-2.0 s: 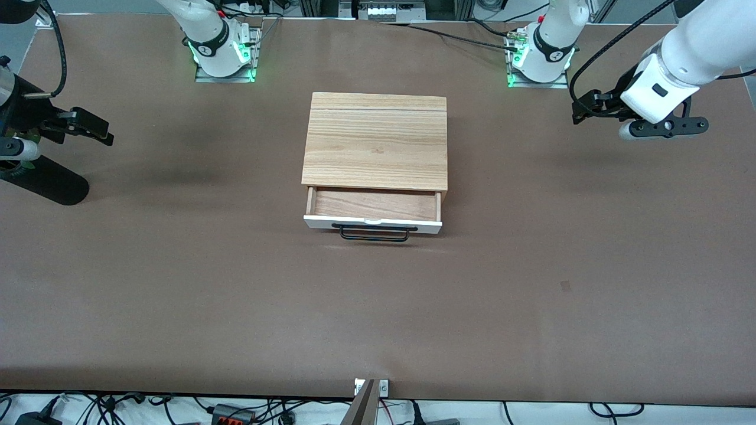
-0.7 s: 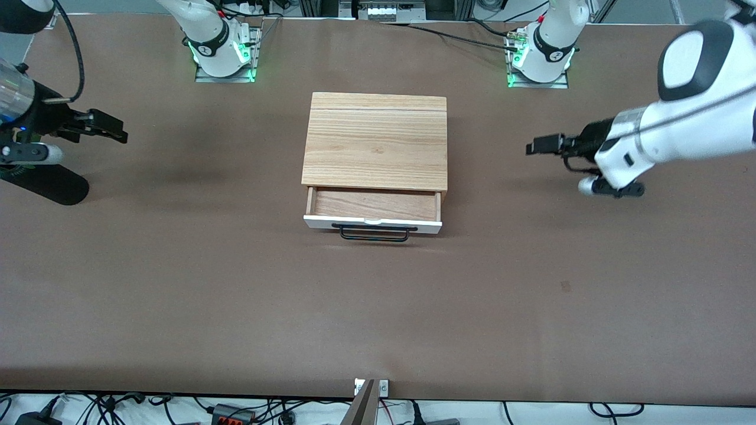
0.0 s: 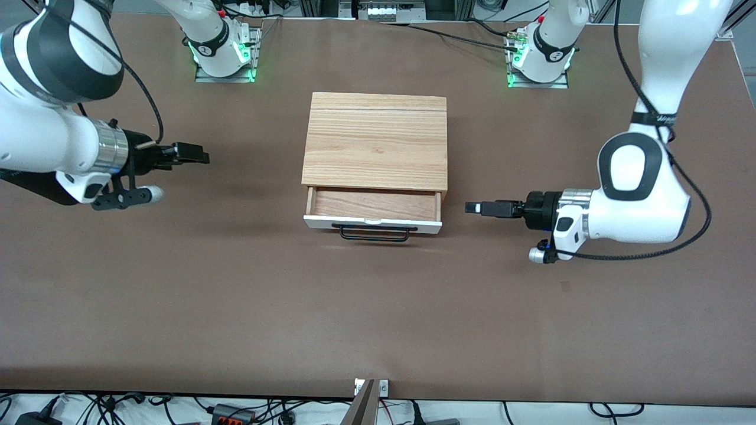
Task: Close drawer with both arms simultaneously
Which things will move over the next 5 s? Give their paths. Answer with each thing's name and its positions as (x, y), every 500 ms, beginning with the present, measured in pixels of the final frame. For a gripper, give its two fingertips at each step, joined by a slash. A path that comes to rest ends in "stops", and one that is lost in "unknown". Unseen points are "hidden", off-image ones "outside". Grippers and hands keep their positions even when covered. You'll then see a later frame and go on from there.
white-fronted wooden drawer with black handle: (374, 185) (374, 185) (374, 185) (374, 185) (374, 185) (374, 185) (375, 183) (376, 180) (376, 170) (376, 165) (377, 161)
robot's left gripper: (465, 207)/(482, 207) (455, 226)/(463, 229) (436, 234)/(450, 240) (425, 239)/(451, 249) (422, 234)/(451, 245) (424, 231)/(452, 242) (424, 227)/(453, 237) (424, 224)/(453, 234) (423, 214)/(452, 222) (423, 208)/(452, 215) (425, 208)/(454, 215)
robot's right gripper: (172, 165)/(207, 159) (238, 212)/(268, 206) (289, 242)/(320, 236) (304, 246)/(336, 242) (310, 247)/(340, 244) (311, 244)/(341, 240) (312, 238)/(343, 234) (318, 231)/(348, 226) (318, 221)/(348, 216) (318, 208)/(348, 203) (318, 205)/(348, 199)

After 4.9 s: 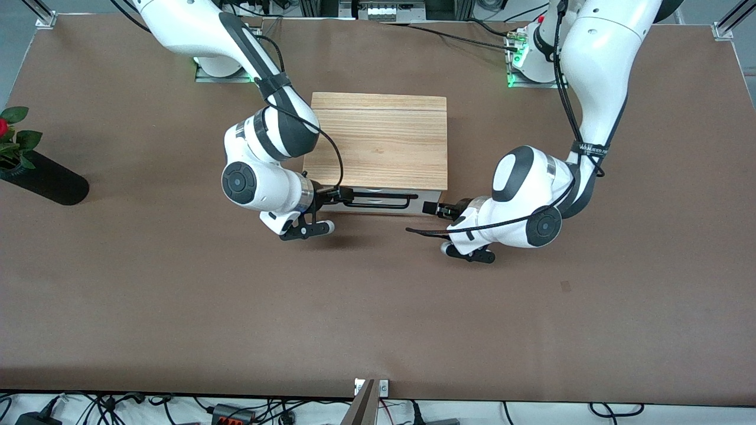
robot's left gripper: (424, 208)/(454, 214) (427, 210)/(456, 216) (436, 217)/(466, 222) (437, 218)/(467, 223) (438, 218)/(468, 224) (470, 216)/(502, 221) (538, 185)/(577, 190) (593, 151)/(634, 152) (557, 146)/(598, 147) (562, 131)/(603, 130) (565, 122)/(610, 119)
robot's right gripper: (318, 205)/(348, 199) (318, 204)/(348, 199) (316, 198)/(347, 191) (307, 191)/(340, 182) (232, 192)/(270, 185) (157, 181)/(203, 178) (81, 171)/(128, 164) (73, 140)/(119, 137) (39, 143)/(84, 144) (45, 143)/(92, 143) (52, 150)/(97, 149)

